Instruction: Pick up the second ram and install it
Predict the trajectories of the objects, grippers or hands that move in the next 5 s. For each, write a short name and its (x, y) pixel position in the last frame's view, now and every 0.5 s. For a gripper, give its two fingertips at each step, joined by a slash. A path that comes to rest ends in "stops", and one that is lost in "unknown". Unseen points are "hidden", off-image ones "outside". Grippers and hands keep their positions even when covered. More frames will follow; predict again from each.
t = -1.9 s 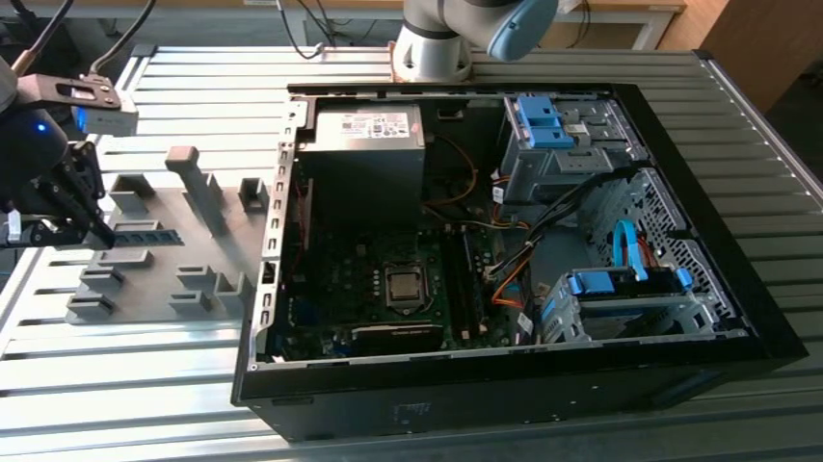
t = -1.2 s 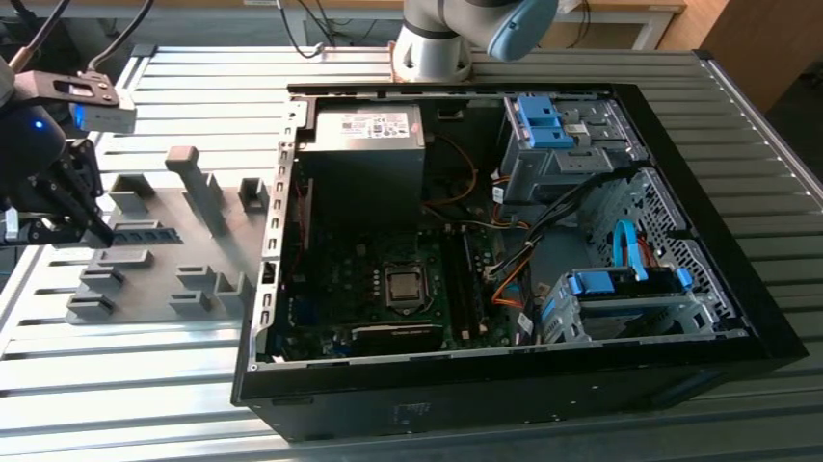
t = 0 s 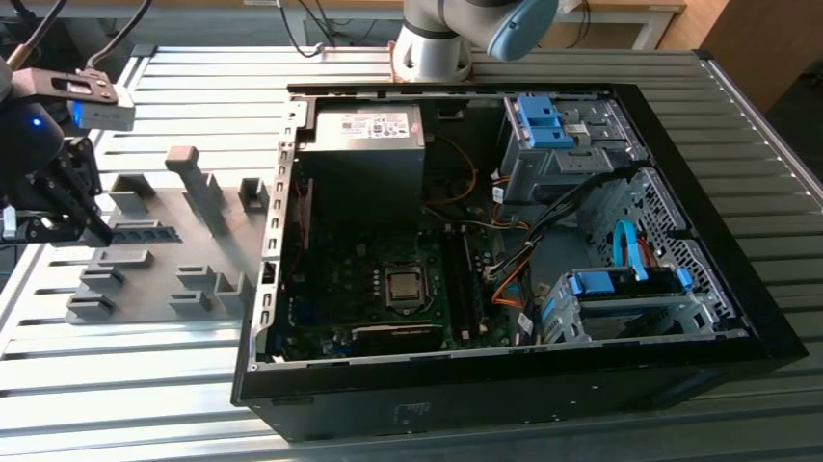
RAM stick: (104, 236) (104, 235) (104, 234) (103, 234) (102, 233) (102, 232) (100, 231) (98, 227) stops
gripper: (104, 240)/(103, 243) (103, 239)/(102, 243) (103, 239)/(102, 242) (103, 238)/(101, 241) (101, 237)/(100, 240) (101, 236)/(99, 240) (100, 236)/(99, 239) (96, 231)/(94, 235) (95, 231)/(94, 234) (93, 228)/(91, 232) (90, 226)/(89, 229)

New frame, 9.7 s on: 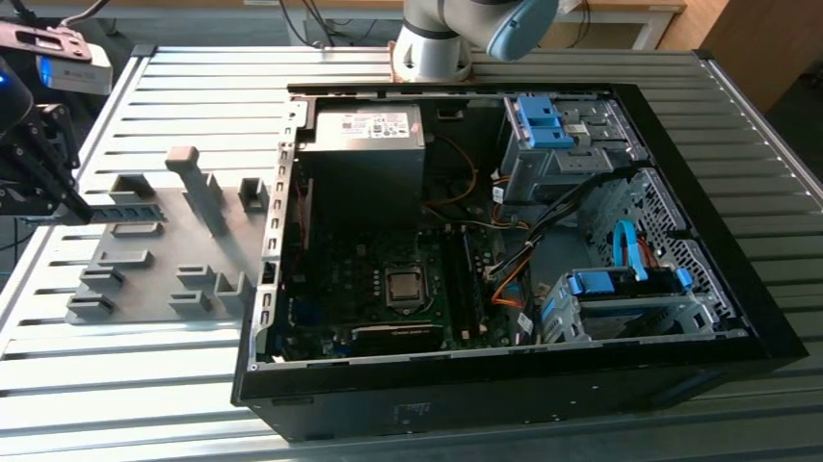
RAM stick: (85, 214) (84, 213) (84, 212) (83, 211) (82, 210) (80, 208) (76, 203) (71, 197) (64, 189) (56, 180) (47, 170)
gripper: (83, 218)/(82, 222) (82, 218)/(81, 221) (82, 217)/(80, 220) (81, 216)/(80, 220) (80, 215)/(79, 219) (79, 214)/(77, 217) (74, 209)/(73, 213) (68, 202)/(66, 205) (60, 195)/(59, 198) (52, 186)/(50, 190) (43, 177)/(41, 181)

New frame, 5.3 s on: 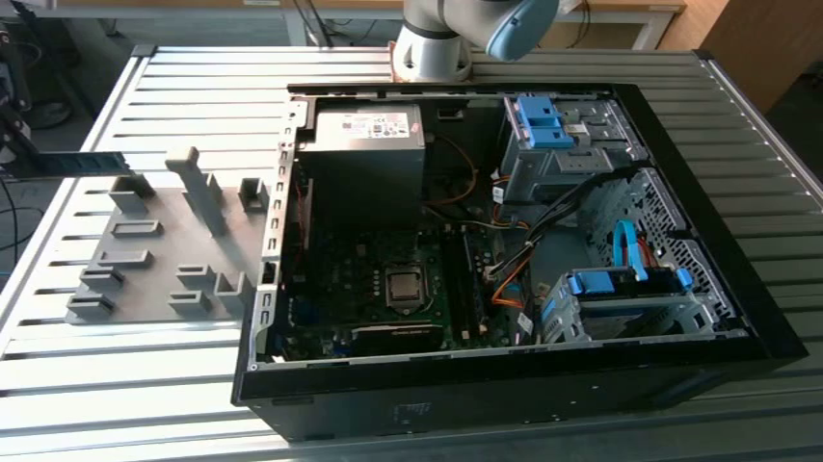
RAM stick: (41, 164) (33, 154) (28, 148) (26, 145) (27, 145) (28, 145) (31, 145) (36, 145) (40, 145) (43, 145) (48, 145)
gripper: (38, 171)/(35, 175) (28, 162)/(26, 165) (20, 153)/(18, 157) (20, 153)/(18, 157) (22, 153)/(19, 157) (23, 153)/(21, 157) (26, 153)/(24, 157) (32, 153)/(30, 157) (35, 153)/(33, 157) (38, 153)/(36, 157) (42, 153)/(39, 157)

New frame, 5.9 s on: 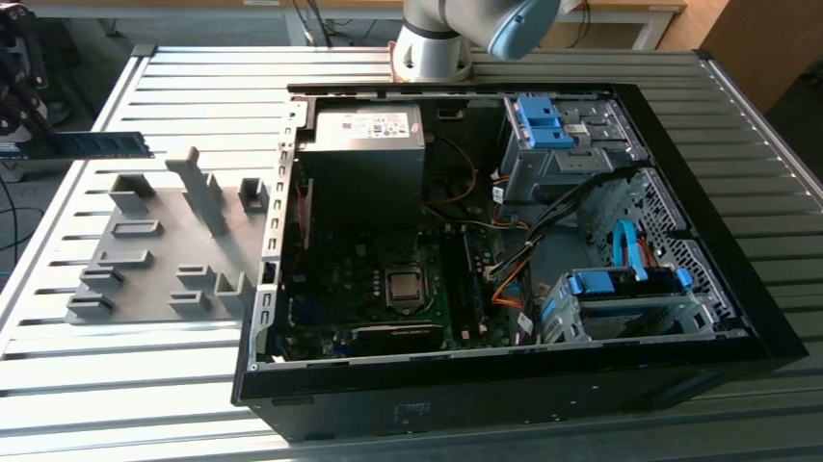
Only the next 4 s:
RAM stick: (57, 145) (67, 145) (76, 145) (84, 145) (93, 145) (103, 145) (114, 145) (126, 144) (135, 144)
gripper: (53, 153)/(51, 157) (62, 153)/(60, 157) (72, 153)/(70, 156) (79, 153)/(77, 156) (88, 152)/(86, 156) (98, 152)/(96, 156) (110, 152)/(108, 156) (122, 152)/(120, 155) (132, 152)/(131, 155)

